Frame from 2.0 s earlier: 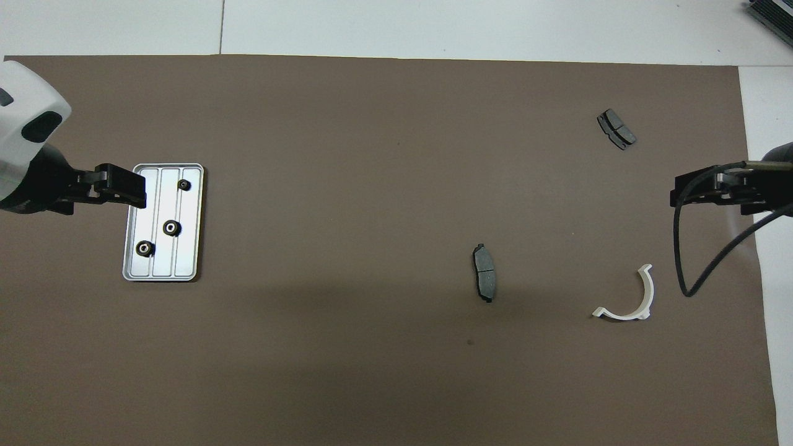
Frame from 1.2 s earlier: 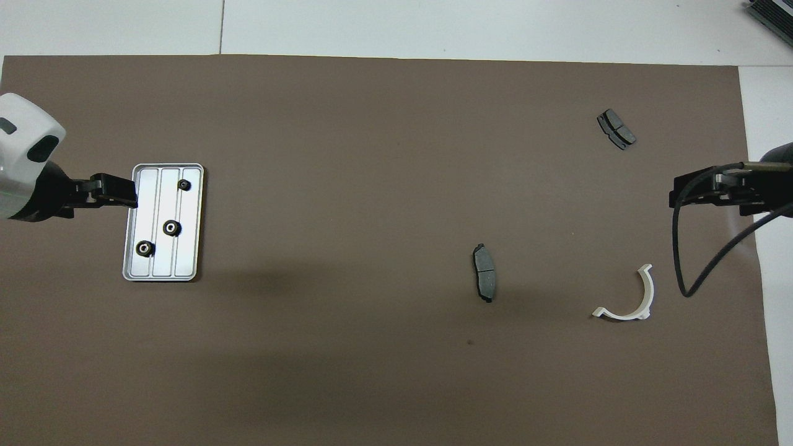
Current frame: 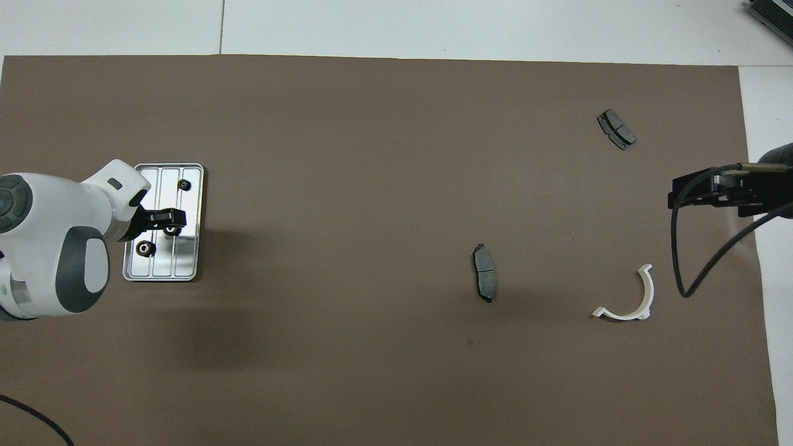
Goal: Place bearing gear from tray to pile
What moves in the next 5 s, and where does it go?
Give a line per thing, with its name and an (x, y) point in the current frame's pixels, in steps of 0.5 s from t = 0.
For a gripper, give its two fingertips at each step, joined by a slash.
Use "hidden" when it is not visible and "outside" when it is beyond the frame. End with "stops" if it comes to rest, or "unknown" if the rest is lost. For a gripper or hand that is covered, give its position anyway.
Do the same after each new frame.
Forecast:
black bearing gear: (172, 228) (172, 228) (172, 228) (171, 225) (195, 208) (300, 227) hidden (359, 248) (359, 248) (359, 248) hidden
robot's left gripper: (179, 219)/(143, 224) (182, 217)/(153, 221) (182, 219)/(159, 222) (179, 219)/(163, 221) (201, 194)/(185, 199) (316, 218)/(301, 223) (367, 237)/(350, 242) (334, 190)/(299, 205) (237, 168)/(208, 179) (194, 178)/(175, 185) (188, 174)/(170, 181)
robot's right gripper: (741, 207)/(674, 200) (740, 208)/(673, 201) (740, 208)/(673, 201) (740, 208)/(674, 201) (739, 208)/(672, 201) (727, 206)/(662, 200) (623, 208)/(562, 204) (526, 211)/(470, 204) (454, 220)/(403, 214) (411, 239)/(364, 237) (391, 248)/(348, 247)

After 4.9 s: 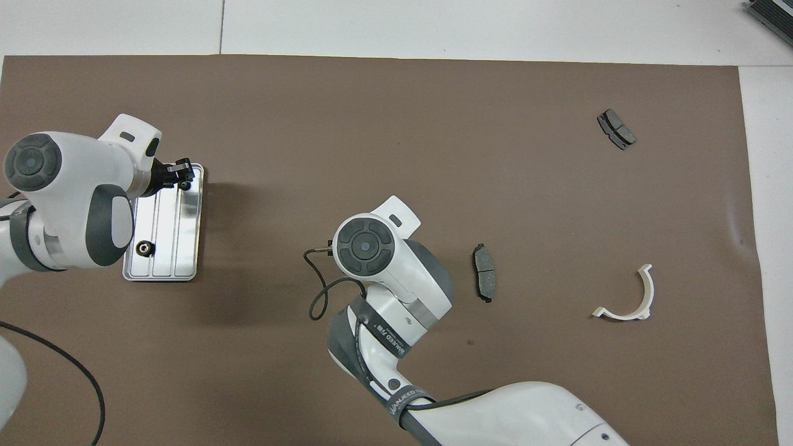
small black bearing gear: (183, 185) (183, 185) (183, 185) (196, 182) (227, 175) hidden hidden (353, 250) stops
robot's left gripper: (187, 174)/(169, 180) (189, 177)/(172, 183) (186, 178)/(175, 182) (188, 176)/(178, 179) (261, 174)/(251, 179) (347, 231)/(337, 234) (366, 233)/(335, 244) (263, 185)/(226, 200) (180, 202)/(143, 208) (154, 227)/(119, 230) (156, 238)/(127, 240)
robot's right gripper: (393, 247)/(349, 246) (379, 248)/(344, 248) (369, 245)/(352, 245) (381, 226)/(365, 225) (457, 191)/(439, 188) (546, 198)/(528, 196) (620, 201)/(603, 201) (637, 203)/(621, 203) (648, 195)/(602, 197) (550, 201)/(504, 199) (465, 230)/(419, 229)

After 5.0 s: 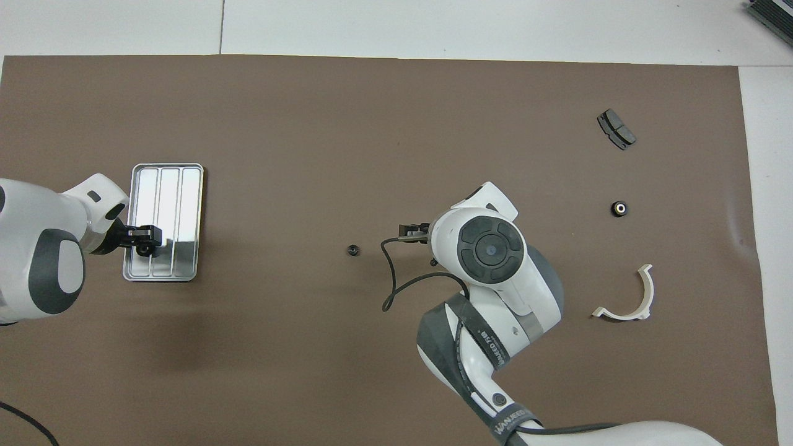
black bearing gear: (145, 248) (145, 248) (144, 243) (158, 229) (208, 220) (280, 221) hidden (373, 248) stops
robot's left gripper: (156, 238)/(127, 240) (157, 241)/(132, 243) (153, 241)/(136, 242) (147, 219)/(130, 221) (217, 212)/(201, 217) (287, 210)/(272, 217) (355, 224)/(339, 231) (383, 228)/(356, 239) (326, 166)/(285, 192) (215, 166)/(164, 184) (129, 196)/(68, 205)
robot's right gripper: (464, 230)/(418, 229) (403, 237)/(358, 236) (372, 250)/(333, 251) (367, 248)/(338, 249) (361, 249)/(348, 249) (372, 224)/(361, 224) (467, 192)/(456, 190) (550, 213)/(539, 212) (584, 242)/(573, 242) (587, 247)/(559, 247) (547, 236)/(503, 234)

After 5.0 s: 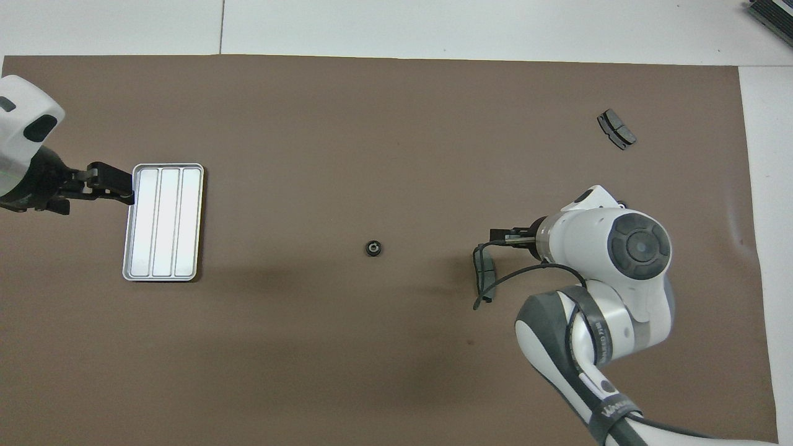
black bearing gear: (373, 248) (373, 248) hidden hidden hidden hidden hidden hidden (569, 182) stops
robot's left gripper: (127, 196)/(66, 206) (117, 209)/(52, 217) (121, 212)/(58, 219) (119, 208)/(56, 216) (103, 194)/(35, 202) (92, 192)/(22, 200) (93, 195)/(23, 203) stops
robot's right gripper: (546, 236)/(501, 235) (472, 243)/(426, 240) (423, 247)/(378, 244) (394, 248)/(351, 247) (390, 242)/(356, 243) (389, 230)/(373, 231) (463, 188)/(446, 187) (556, 174)/(539, 174) (582, 174)/(567, 173) (611, 164)/(567, 163) (665, 186)/(608, 180)

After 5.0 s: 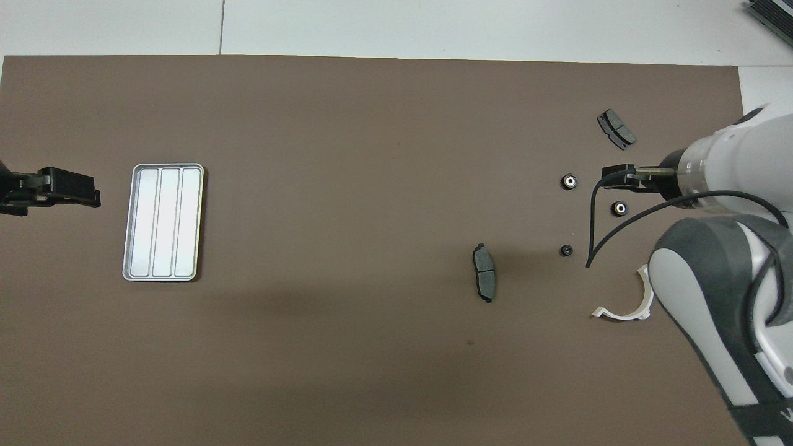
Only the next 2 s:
robot's right gripper: (666, 187)/(609, 181) (716, 184)/(650, 179) (730, 192)/(664, 186) (734, 196)/(667, 191) (728, 200)/(662, 195)

